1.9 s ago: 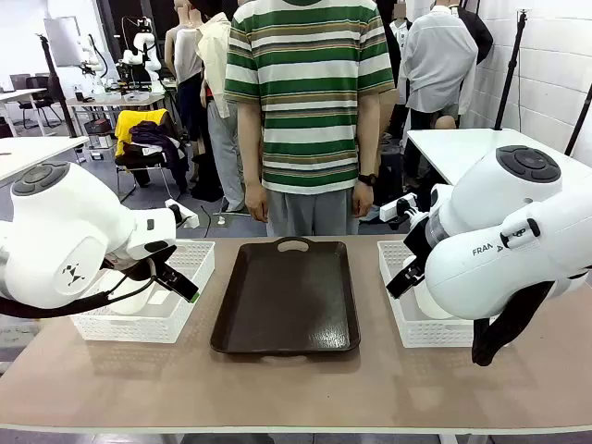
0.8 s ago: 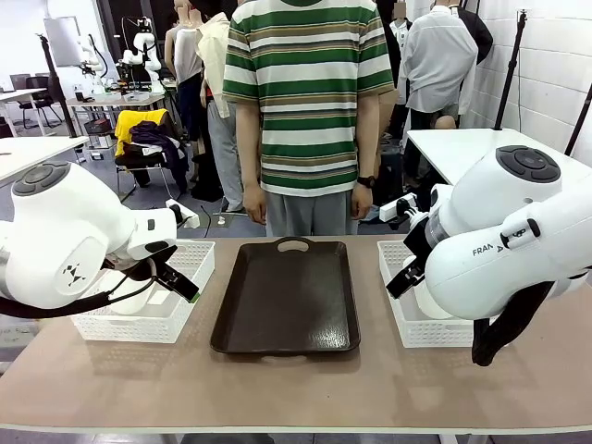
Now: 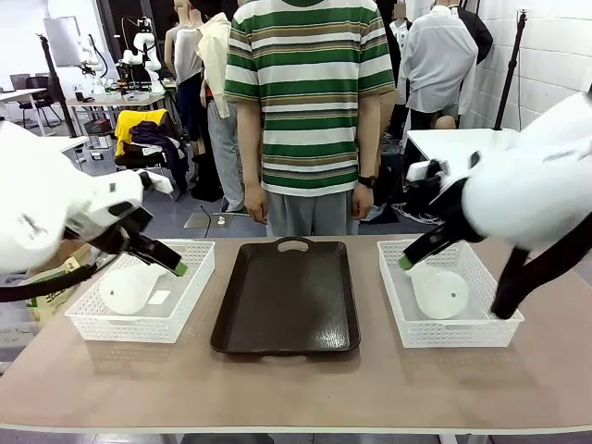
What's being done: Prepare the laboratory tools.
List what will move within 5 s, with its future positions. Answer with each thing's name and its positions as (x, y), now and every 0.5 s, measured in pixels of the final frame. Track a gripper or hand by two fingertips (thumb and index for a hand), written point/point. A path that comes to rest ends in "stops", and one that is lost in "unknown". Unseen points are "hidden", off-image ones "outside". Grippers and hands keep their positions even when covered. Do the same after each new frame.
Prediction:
hand on the left: (265, 216)/(265, 224) (265, 216)/(265, 224) (265, 216)/(265, 224) (264, 216)/(264, 224) (264, 216)/(264, 224) (264, 216)/(263, 224) (252, 216)/(251, 223) (241, 218)/(240, 226) (230, 220)/(230, 228) (254, 216)/(253, 224) (262, 215)/(262, 223)
hand on the right: (353, 213)/(354, 219) (354, 212)/(355, 219) (354, 212)/(355, 218) (354, 212)/(355, 218) (355, 212)/(356, 218) (376, 164)/(390, 170) (384, 199)/(407, 212) (381, 198)/(404, 210) (377, 198)/(401, 209) (386, 197)/(408, 210) (391, 196)/(413, 208)
robot's left gripper: (185, 272)/(155, 261) (135, 244)/(120, 250) (113, 248)/(101, 259) stops
robot's right gripper: (433, 251)/(401, 265) (489, 235)/(464, 238) (521, 236)/(506, 230) (516, 242)/(501, 234) (520, 243)/(504, 235) (520, 245)/(504, 236) (521, 245)/(505, 237) (521, 245)/(505, 237) (521, 245)/(505, 238) (521, 245)/(505, 238) (510, 216)/(489, 214)

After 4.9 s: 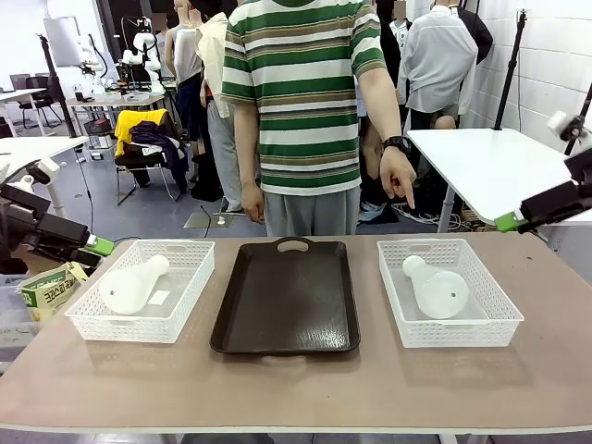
hand on the right: (391, 196)/(413, 208) (391, 196)/(413, 208) (372, 203)/(383, 212) (358, 208)/(360, 215) (356, 213)/(357, 219) stops
robot's right gripper: (516, 228)/(496, 225) (469, 201)/(437, 207) (456, 227)/(420, 239) (445, 236)/(410, 247) (436, 251)/(400, 254) (441, 263)/(406, 269) (439, 261)/(405, 268) (436, 265)/(402, 273) (432, 268)/(410, 273) (432, 269)/(413, 274) (434, 270)/(415, 274)

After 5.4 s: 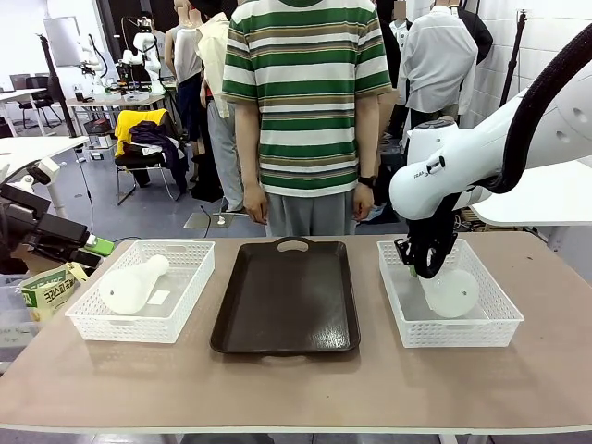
translucent plastic conical flask: (446, 287) (446, 287) (446, 287) (446, 287) (446, 287) (450, 279) (454, 245) (398, 213) (345, 222) (317, 247) (317, 249)
hand on the left: (265, 216)/(265, 224) (265, 182)/(261, 188) (261, 170)/(255, 179) (252, 192)/(248, 209) (253, 199)/(248, 218) (256, 201)/(248, 220) (261, 205)/(254, 217) (266, 209)/(261, 216) (266, 169)/(262, 168) (266, 104)/(260, 88) (267, 106)/(258, 87)
hand on the right: (354, 214)/(354, 221) (350, 211)/(351, 218) (345, 210)/(347, 217) (336, 210)/(339, 217) (339, 211)/(341, 218) (348, 211)/(349, 218) (354, 211)/(356, 217) outside outside (355, 211)/(356, 217) (346, 209)/(348, 216)
robot's right gripper: (433, 270)/(415, 274) (433, 270)/(415, 274) (433, 270)/(415, 274) (433, 270)/(415, 274) (433, 270)/(415, 274) (434, 269)/(415, 273) (444, 232)/(424, 237) (380, 183)/(361, 192) (308, 211)/(291, 221) (300, 234)/(286, 242) (302, 234)/(287, 242)

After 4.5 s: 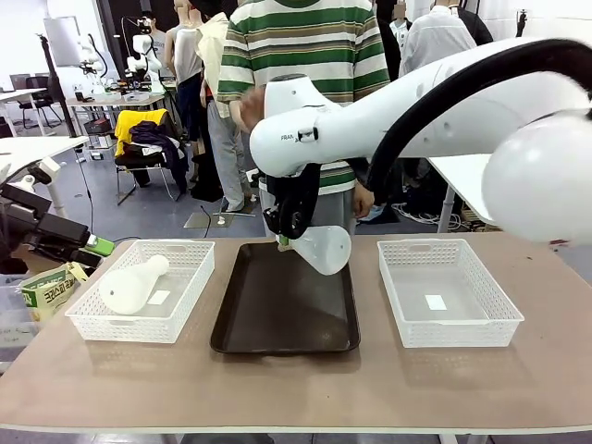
hand on the left: (266, 104)/(260, 88) (267, 106)/(258, 87) (266, 104)/(253, 86) (266, 100)/(252, 86) (267, 101)/(253, 84) (268, 103)/(254, 80) (246, 99)/(263, 116) (241, 124)/(256, 148) (215, 130)/(226, 154) (241, 118)/(247, 117) (269, 111)/(270, 90)
hand on the right: (355, 211)/(356, 217) (346, 209)/(348, 216) (337, 207)/(339, 215) (337, 207)/(339, 215) (343, 208)/(345, 216) (352, 210)/(354, 217) (356, 211)/(357, 217) (356, 211)/(357, 217) (353, 211)/(355, 217) (345, 210)/(347, 217) (336, 209)/(339, 216)

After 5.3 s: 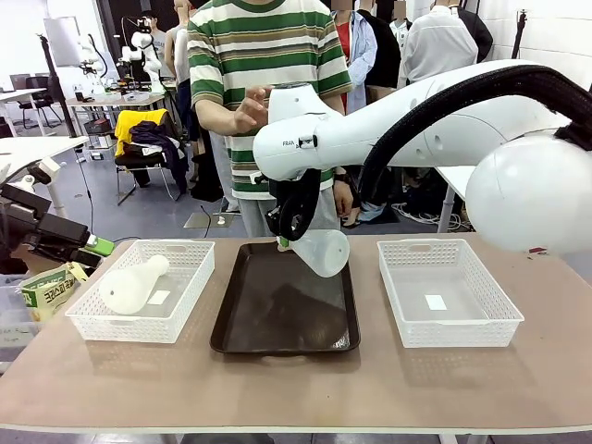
translucent plastic conical flask: (316, 250) (316, 249) (297, 225) (279, 204) (280, 214) (281, 223) (282, 232) (286, 241) stops
hand on the left: (268, 110)/(271, 87) (268, 118)/(267, 109) (266, 165)/(264, 165) (264, 210)/(262, 218) stops
hand on the right: (336, 209)/(339, 216) (345, 210)/(347, 216) (353, 211)/(354, 217) (359, 212)/(360, 218) (358, 212)/(359, 218) (357, 212)/(358, 218) outside outside outside outside outside
robot's right gripper: (301, 236)/(286, 244) (301, 236)/(286, 244) (278, 201)/(264, 208) (252, 182)/(244, 188) (258, 186)/(256, 195) (267, 194)/(265, 202) (272, 203)/(271, 212) (277, 211)/(276, 219) (279, 213)/(278, 220) (284, 213)/(282, 223) (290, 215)/(288, 228)

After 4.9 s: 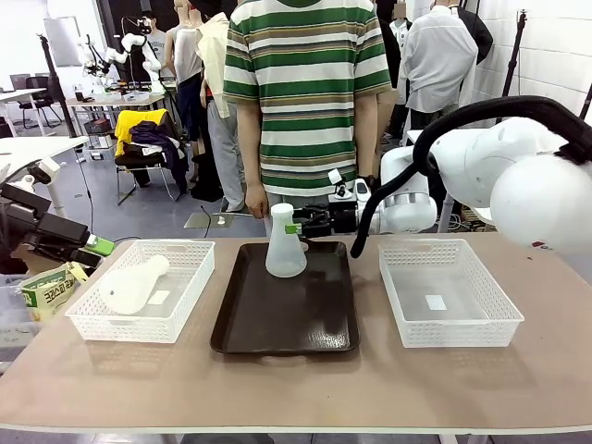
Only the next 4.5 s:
hand on the left: (267, 211)/(264, 218) (267, 211)/(264, 218) (267, 211)/(264, 218) (268, 211)/(265, 218) (268, 211)/(265, 218) (269, 211)/(265, 218) (263, 206)/(258, 213) (230, 182)/(220, 189) (190, 197)/(172, 211) (175, 204)/(156, 221)
hand on the right: outside outside outside outside (355, 214)/(356, 220) (355, 213)/(356, 220) (355, 213)/(356, 220) (352, 212)/(353, 219) (343, 209)/(344, 216) (335, 207)/(338, 215)
robot's right gripper: (289, 215)/(286, 227) (292, 217)/(289, 229) (292, 217)/(289, 230) (292, 217)/(290, 230) (339, 189)/(338, 204) (397, 175)/(392, 190) (412, 182)/(407, 197) stops

